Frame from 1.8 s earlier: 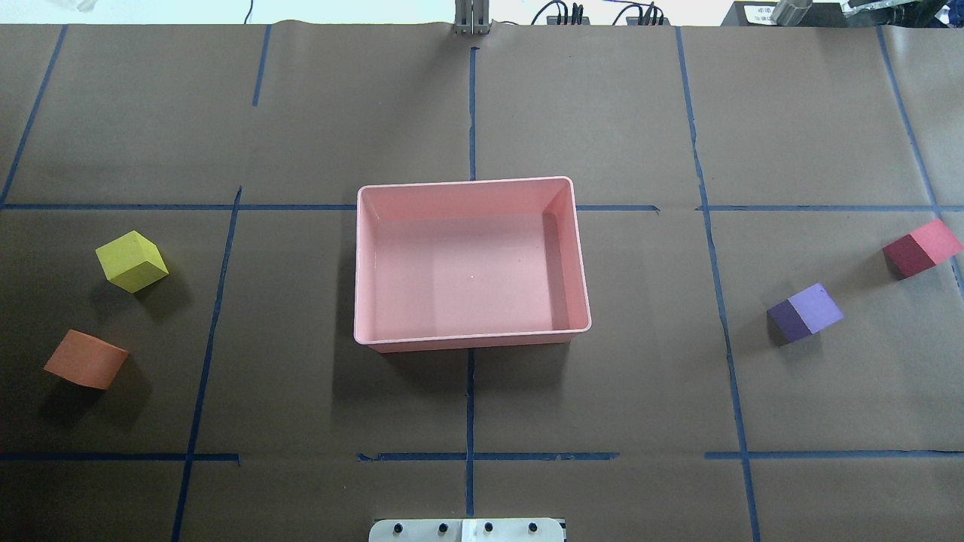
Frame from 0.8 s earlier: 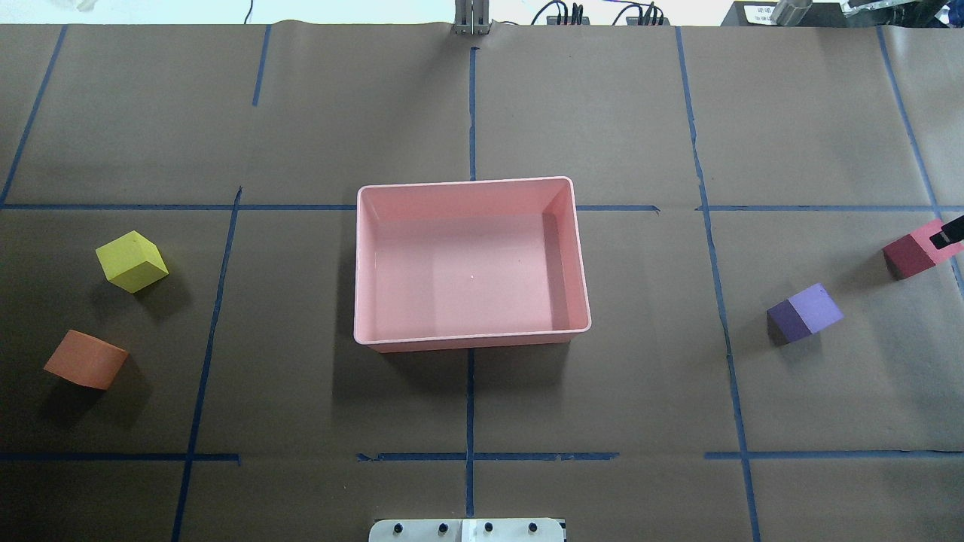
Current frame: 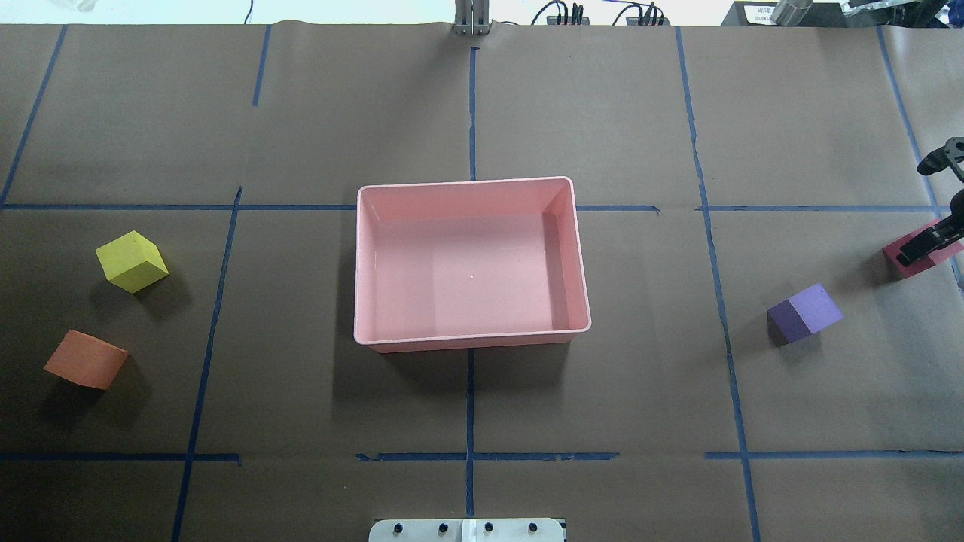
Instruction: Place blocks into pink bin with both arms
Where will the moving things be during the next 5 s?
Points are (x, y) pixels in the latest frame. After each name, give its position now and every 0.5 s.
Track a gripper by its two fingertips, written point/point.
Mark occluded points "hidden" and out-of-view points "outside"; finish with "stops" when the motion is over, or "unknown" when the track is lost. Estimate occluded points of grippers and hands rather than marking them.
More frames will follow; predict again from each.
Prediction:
red block: (922, 248) (903, 230) (874, 202) (709, 206) (536, 273) (501, 294) (496, 288) stops
robot's left gripper: outside outside outside outside outside outside outside outside/(32, 224) (57, 258)/(116, 239) (93, 262)/(150, 243) (100, 275)/(157, 257)
robot's right gripper: (903, 261)/(945, 241) (892, 248)/(922, 232) (841, 206)/(875, 196) (650, 211)/(692, 212) (515, 260)/(557, 268) (484, 260)/(544, 272) (523, 219)/(585, 226) (622, 173)/(683, 171) (754, 140)/(811, 127) (818, 142)/(871, 124) (828, 151)/(881, 132)

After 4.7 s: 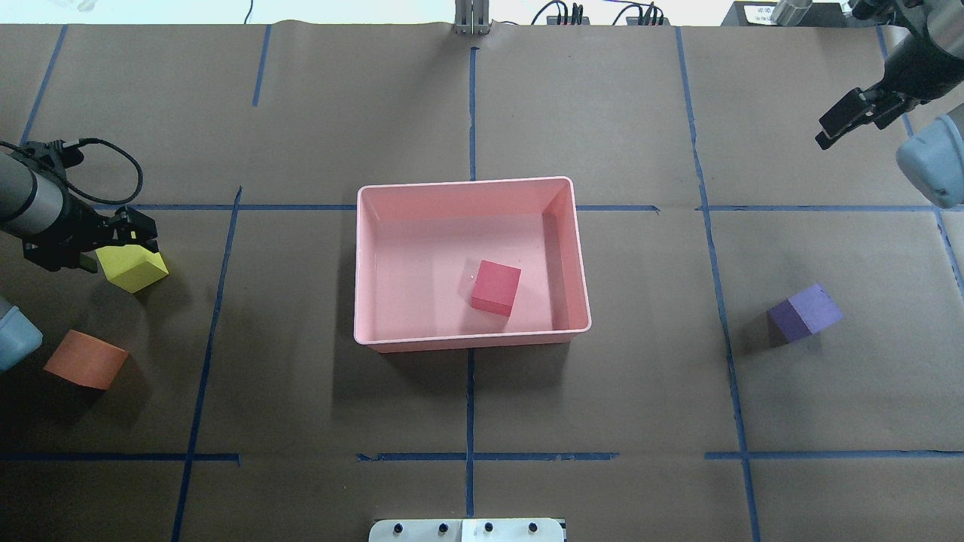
yellow block: (131, 262) (131, 262) (132, 261) (151, 220) (224, 160) (297, 169) (356, 244) (396, 295) stops
purple block: (804, 313) (804, 313) (804, 313) (804, 313) (804, 313) (804, 313) (804, 313) (804, 313) (804, 313) (804, 313) (780, 299)
robot's left gripper: (96, 266)/(153, 247) (102, 280)/(159, 263) (115, 285)/(162, 272) (146, 242)/(176, 234) (224, 190)/(254, 182) (349, 227)/(382, 224) (368, 255)/(428, 254) (370, 258)/(431, 258) (370, 261)/(431, 261) (368, 261)/(430, 261) (344, 261)/(405, 265)
robot's right gripper: (822, 145)/(875, 126) (831, 154)/(884, 135) (837, 161)/(890, 142) (844, 168)/(897, 150) (892, 199)/(945, 178) (918, 230)/outside (859, 245)/(910, 232) (806, 282)/(856, 267) (787, 314)/(835, 296) (783, 328)/(817, 314) (756, 313)/(788, 303)

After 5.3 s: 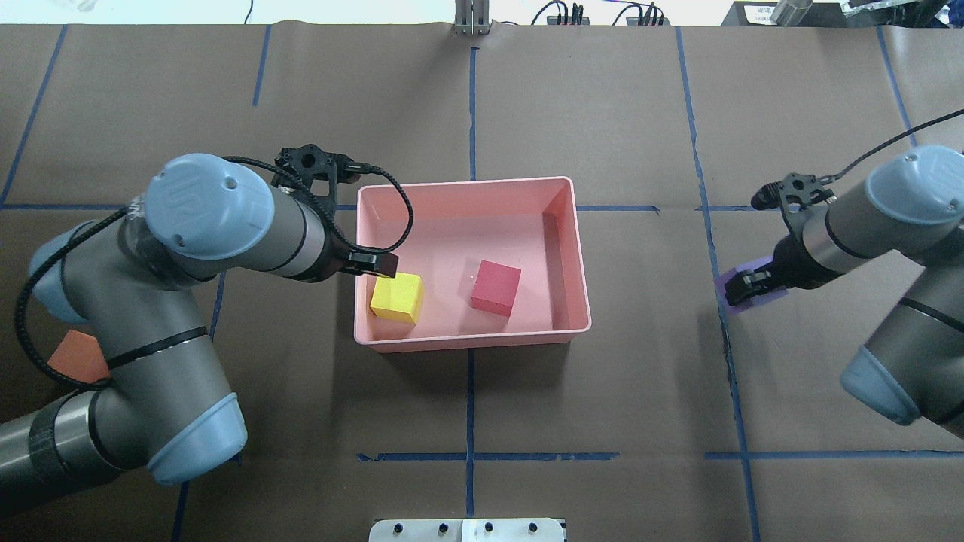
purple block: (755, 285) (615, 229) (567, 233) (509, 239) stops
orange block: (86, 360) (86, 360) (86, 360) (86, 360) (86, 360) (87, 360) (94, 359) (116, 341) (179, 304) (281, 296) (382, 288)
robot's left gripper: (290, 249)/(350, 264) (158, 227)/(214, 255) (56, 244)/(103, 279) (14, 287)/(61, 314) (50, 327)/(95, 348) (66, 351)/(110, 372) (77, 360)/(107, 374) (95, 346)/(121, 359) (161, 285)/(190, 296) (287, 233)/(323, 238) (406, 229)/(449, 230)
robot's right gripper: (697, 281)/(732, 275) (588, 234)/(629, 238) (501, 240)/(546, 250) (488, 244)/(550, 256) (496, 247)/(556, 259) (503, 250)/(563, 262) (507, 251)/(567, 262) (512, 236)/(573, 248) (557, 223)/(618, 227) (628, 205)/(688, 200) (703, 201)/(761, 189)

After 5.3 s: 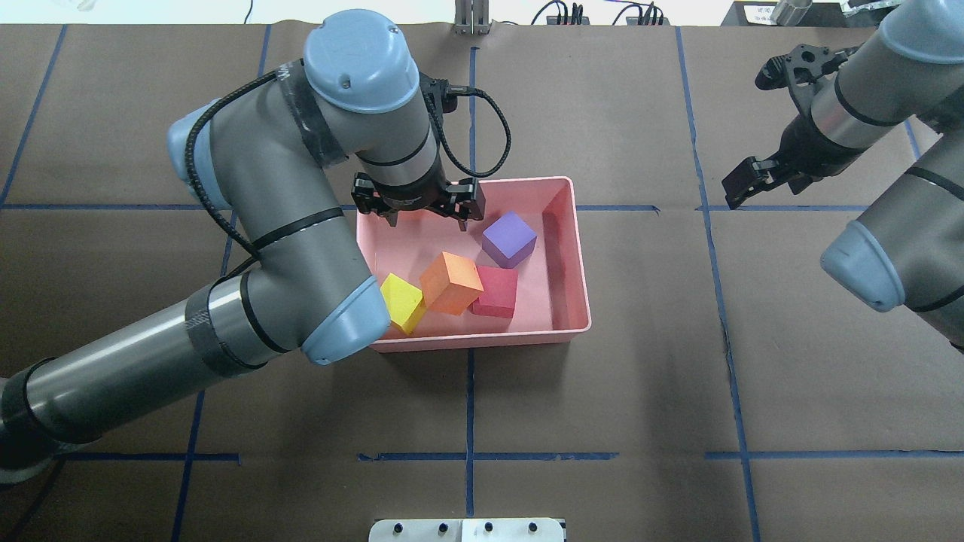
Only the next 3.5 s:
robot's left gripper: (394, 220)/(458, 224) (280, 198)/(341, 213) (94, 147)/(150, 171) outside outside outside stops
robot's right gripper: (732, 203)/(790, 189) (830, 204)/(885, 184) outside outside outside stops

